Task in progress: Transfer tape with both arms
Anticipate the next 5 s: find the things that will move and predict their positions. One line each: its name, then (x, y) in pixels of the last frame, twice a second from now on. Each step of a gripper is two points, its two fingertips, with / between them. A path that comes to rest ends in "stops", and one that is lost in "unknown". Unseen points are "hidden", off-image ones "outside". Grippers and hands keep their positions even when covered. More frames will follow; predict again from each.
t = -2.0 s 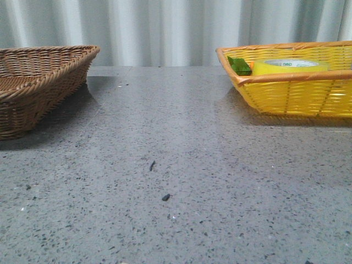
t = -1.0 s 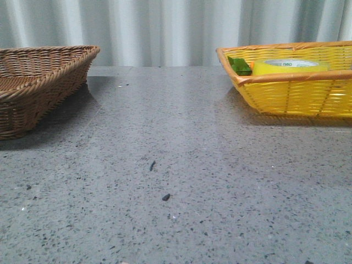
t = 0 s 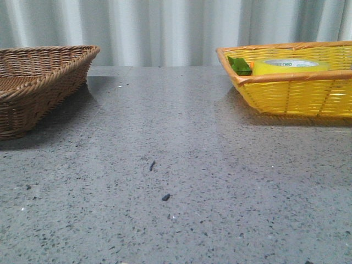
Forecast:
yellow tape roll: (290, 81) (290, 81) (290, 81) (290, 81) (290, 81) (290, 81) (306, 79) hidden hidden (168, 92) (175, 93)
right gripper: outside outside outside outside outside (260, 57)/(290, 59) (267, 74)/(285, 73) outside outside (127, 82)/(153, 79) outside

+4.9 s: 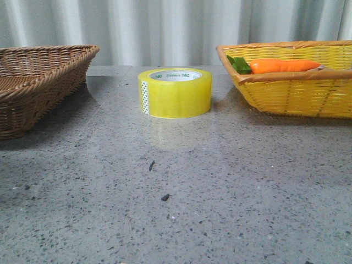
yellow tape roll: (175, 93) (175, 93) (175, 93) (175, 93) (175, 93) (178, 59) (135, 17) (33, 3) (1, 28) (1, 79) (1, 79)
left gripper: outside outside outside (136, 70)/(172, 59) (134, 82)/(169, 75) (140, 54)/(164, 50) (146, 20)/(162, 18) outside outside outside outside

